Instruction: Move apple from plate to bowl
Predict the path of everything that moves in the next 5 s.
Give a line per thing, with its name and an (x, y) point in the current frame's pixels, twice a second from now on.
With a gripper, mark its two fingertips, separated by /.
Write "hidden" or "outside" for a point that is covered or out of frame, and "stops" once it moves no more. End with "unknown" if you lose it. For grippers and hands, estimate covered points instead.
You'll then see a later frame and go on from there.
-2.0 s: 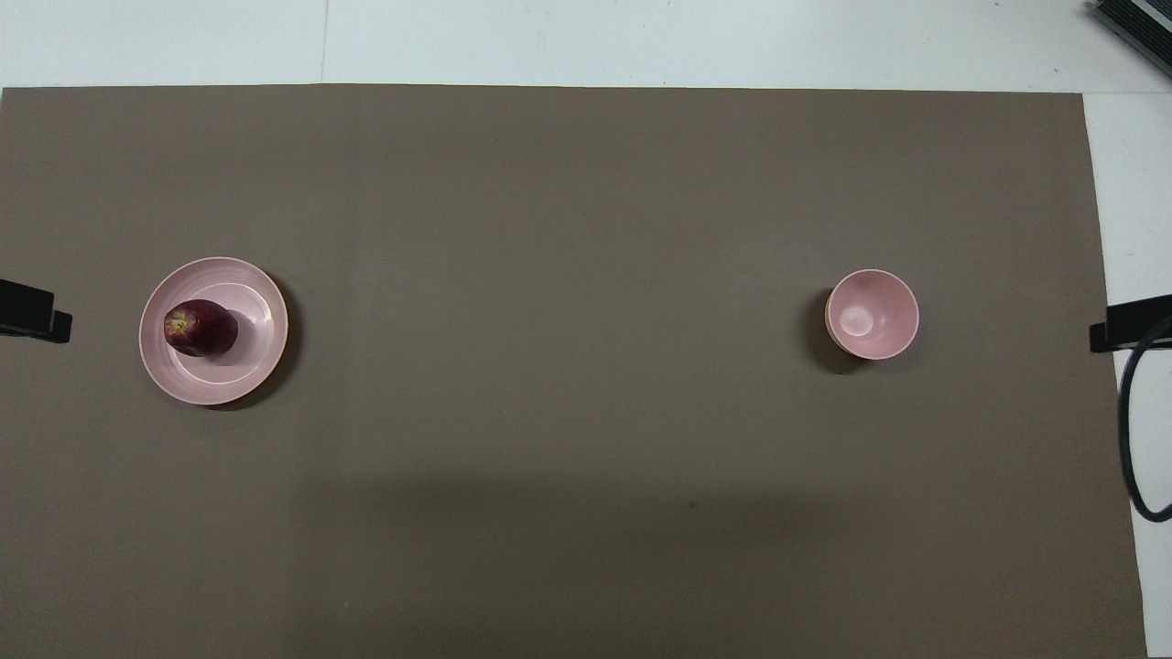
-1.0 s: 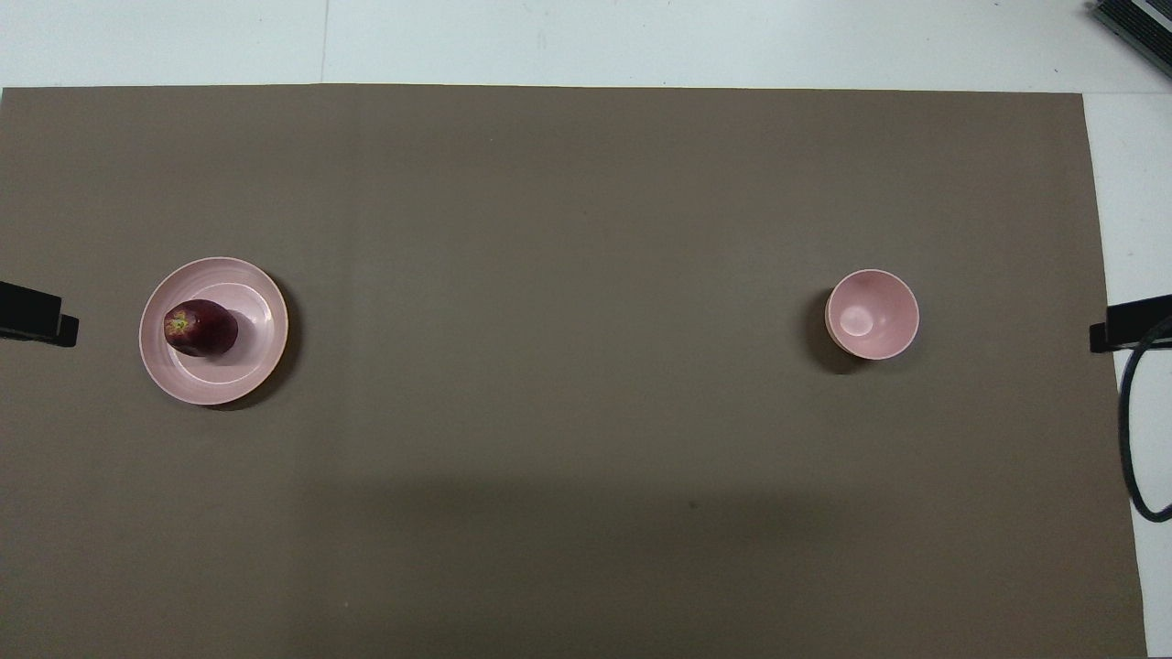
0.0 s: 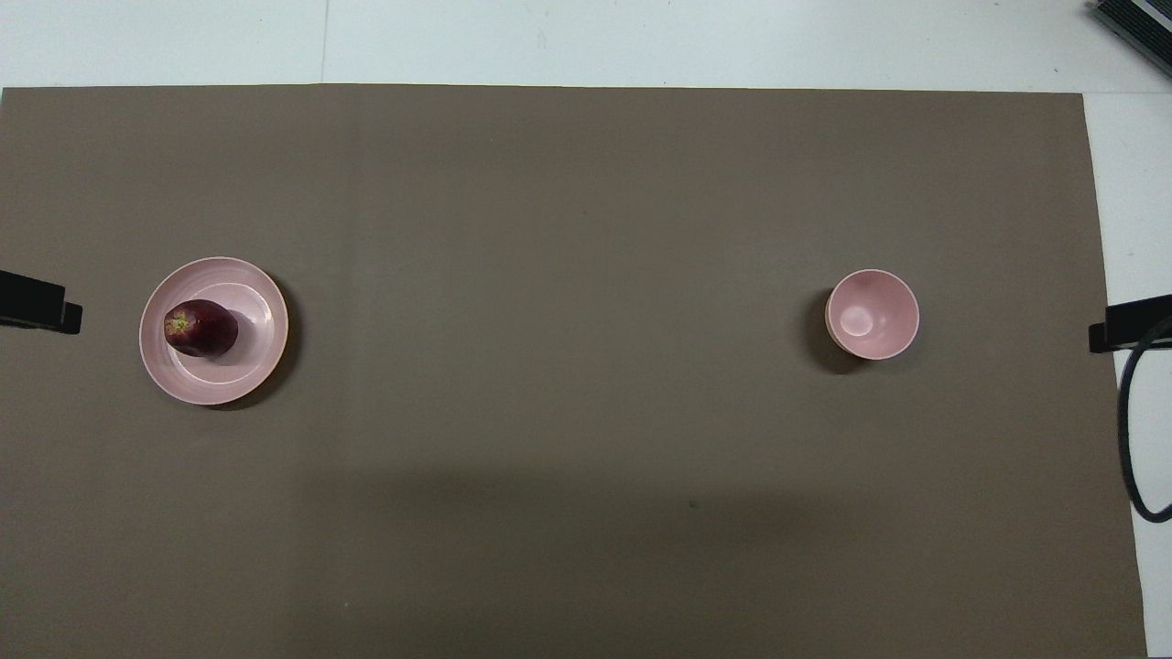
dark red apple: (200, 328) (200, 328) (200, 328) (200, 328) (200, 328) (198, 325) (193, 313) (227, 305) (342, 311) (431, 295) (484, 286)
robot's left gripper: (67, 319)/outside (102, 311)/(0, 304) (156, 317)/(72, 306) (200, 326)/(127, 317) (215, 317)/(147, 313) (214, 319)/(164, 317) (211, 311)/(162, 307) (229, 296)/(181, 295) (355, 294)/(312, 301) (446, 278)/(409, 292) (490, 257)/(456, 276)
robot's right gripper: outside/(1100, 339) outside/(1088, 341) (1155, 369)/(1048, 364) (1099, 357)/(997, 356) (1008, 357)/(918, 358) (919, 355)/(835, 358) (767, 353)/(690, 345) (649, 364)/(589, 317) (577, 356)/(541, 279) (538, 352)/(523, 257) (538, 353)/(529, 257)

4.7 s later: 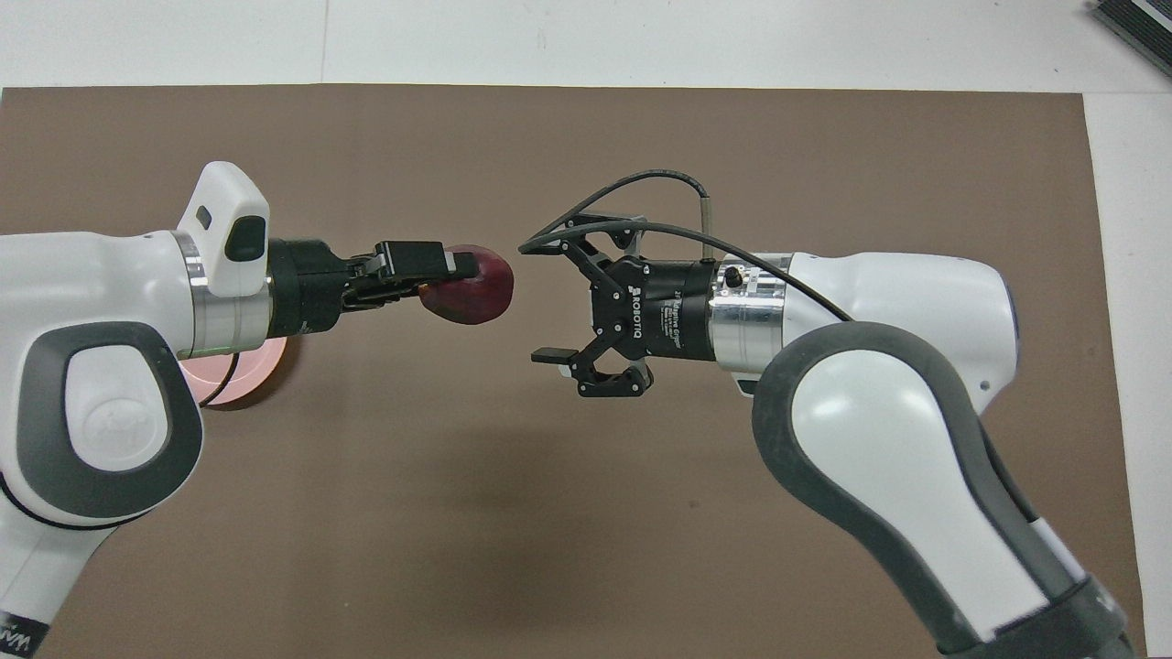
dark red apple: (465, 284) (502, 287) (534, 311) (535, 311) (540, 308) (658, 306) (767, 311) (851, 315) (885, 309) (880, 307) (872, 309)
robot's left gripper: (466, 262)/(432, 279) (501, 264)/(466, 283) (539, 287)/(502, 304) (536, 285)/(499, 303) (529, 278)/(479, 306) (492, 289)/(429, 303) (457, 293)/(393, 305) (387, 282)/(327, 301) (344, 279)/(266, 281) (198, 259)/(100, 261) (47, 290)/outside
robot's right gripper: (536, 350)/(526, 254) (540, 350)/(532, 254) (529, 354)/(520, 264) (524, 347)/(516, 271) (529, 343)/(521, 270) (650, 331)/(631, 269) (778, 333)/(741, 291) (883, 326)/(833, 302) (911, 313)/(861, 299) (902, 313)/(853, 300) (894, 314)/(846, 301)

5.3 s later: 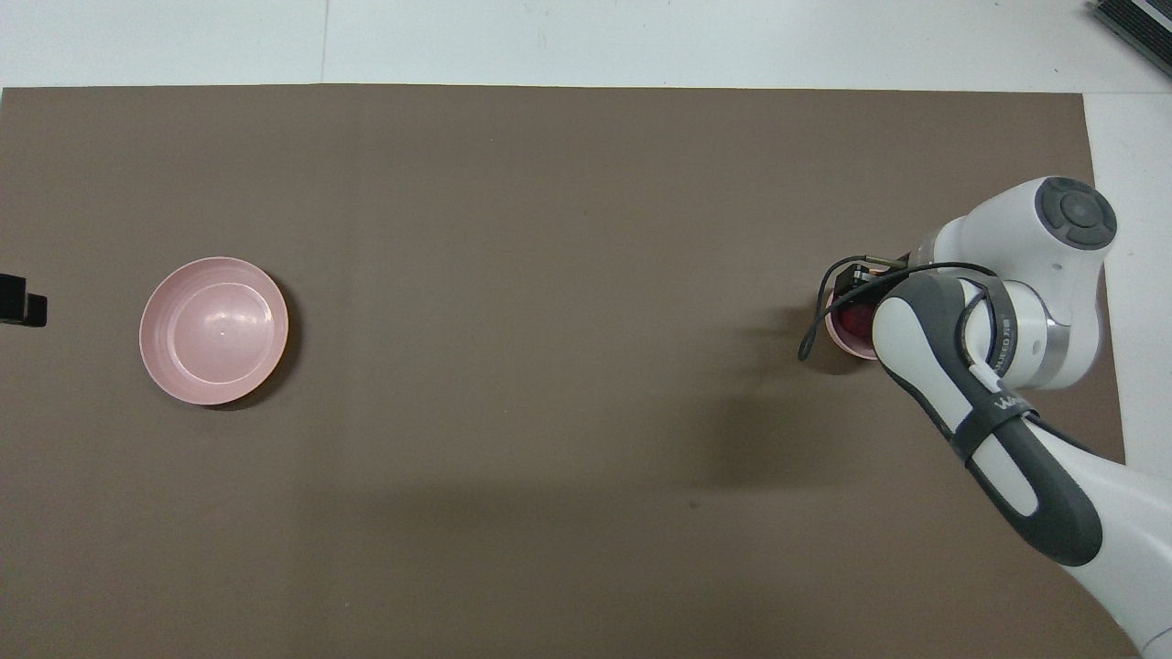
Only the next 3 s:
robot's left gripper: (31, 311)/outside (60, 322)/outside (66, 324)/outside (61, 324)/outside stops
robot's right gripper: (888, 312)/(841, 300) (897, 308)/(835, 291) (933, 282)/(862, 267) (1017, 310)/(933, 297) (1144, 354)/(1038, 342) outside/(1087, 352) outside/(1086, 353)

